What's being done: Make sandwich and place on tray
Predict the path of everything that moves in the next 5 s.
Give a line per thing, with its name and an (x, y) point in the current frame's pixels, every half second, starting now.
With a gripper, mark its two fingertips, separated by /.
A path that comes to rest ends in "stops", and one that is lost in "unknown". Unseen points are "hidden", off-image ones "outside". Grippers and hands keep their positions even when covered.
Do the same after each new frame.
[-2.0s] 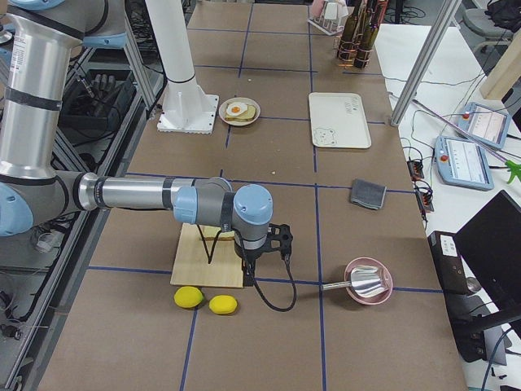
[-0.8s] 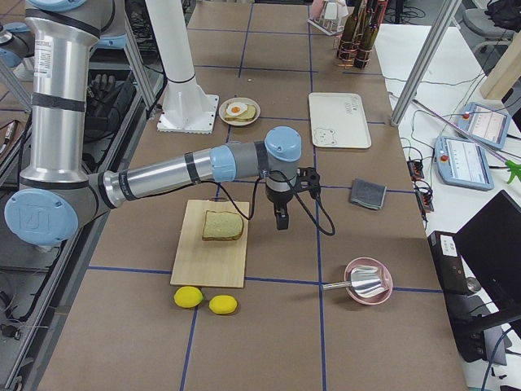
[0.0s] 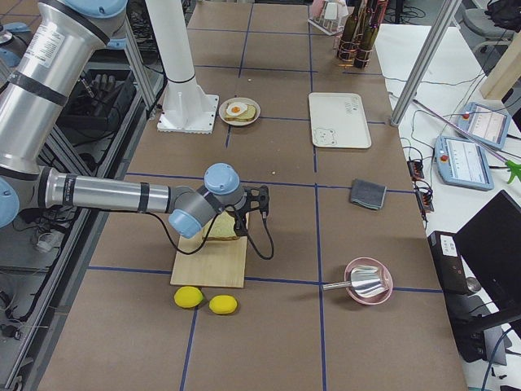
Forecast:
slice of bread: (223, 226) (223, 226) (223, 226) (223, 226) (223, 226) (223, 224) (226, 210) (232, 176) (239, 141) (244, 115) (243, 110)
robot's right gripper: (246, 207)/(245, 231) (238, 218)/(237, 240) (229, 225)/(228, 244) (227, 230)/(226, 244) (226, 232)/(226, 242) (226, 235)/(226, 237) (227, 225)/(228, 228) (230, 193)/(230, 195) (245, 150)/(245, 152) (249, 116)/(248, 117) (242, 105)/(242, 106)

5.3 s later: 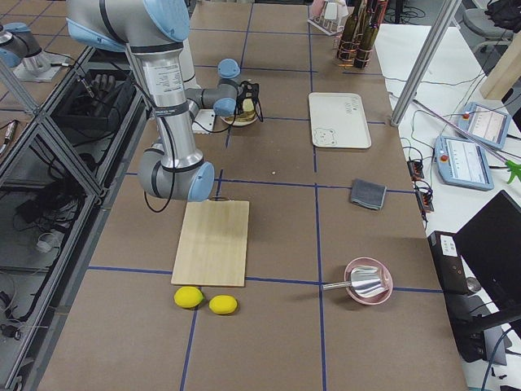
robot's left gripper: outside outside outside outside outside (298, 30)/(290, 34) (276, 64)/(271, 68) (258, 82)/(255, 86) (250, 93)/(248, 97) (248, 98)/(246, 101) (244, 101)/(243, 103)
robot's right gripper: (242, 112)/(242, 113) (246, 109)/(245, 114) (260, 96)/(257, 113) (284, 115)/(286, 132) (291, 176)/(300, 195) (250, 241)/(256, 268) (233, 254)/(237, 283) stops

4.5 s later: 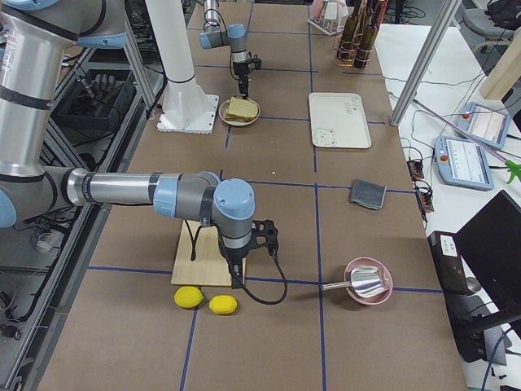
slice of bread: (242, 108) (242, 108) (242, 108) (243, 106) (268, 104) (307, 103) (333, 105) (338, 111) (340, 115) stops
white plate with egg on toast: (239, 112) (239, 112) (240, 111) (241, 109) (266, 107) (304, 105) (330, 107) (334, 114) (337, 118) stops
robot's left gripper: (248, 98)/(246, 101) (244, 101)/(243, 103) (242, 102)/(241, 103) (242, 100)/(242, 100) (262, 93)/(262, 93) (309, 88)/(309, 88) (334, 95)/(334, 95) (337, 101)/(337, 102) (339, 88)/(338, 94) (325, 60)/(321, 67) (314, 27)/(306, 35)
robot's right gripper: (233, 255)/(236, 284) (233, 255)/(236, 284) (233, 255)/(236, 284) (233, 256)/(236, 285) (231, 261)/(234, 291) (230, 264)/(232, 294) (230, 264)/(232, 294) (230, 264)/(232, 294) (229, 264)/(231, 294) (231, 262)/(233, 291) (239, 248)/(242, 277)

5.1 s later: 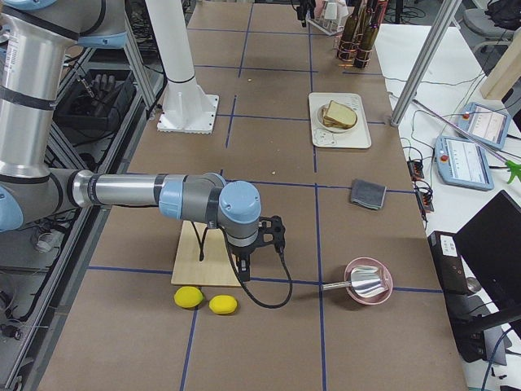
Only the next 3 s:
robot's left gripper: (313, 22)/(305, 29) outside/(292, 4) outside outside stops
robot's right gripper: (241, 246)/(243, 275) (248, 240)/(250, 269) stops

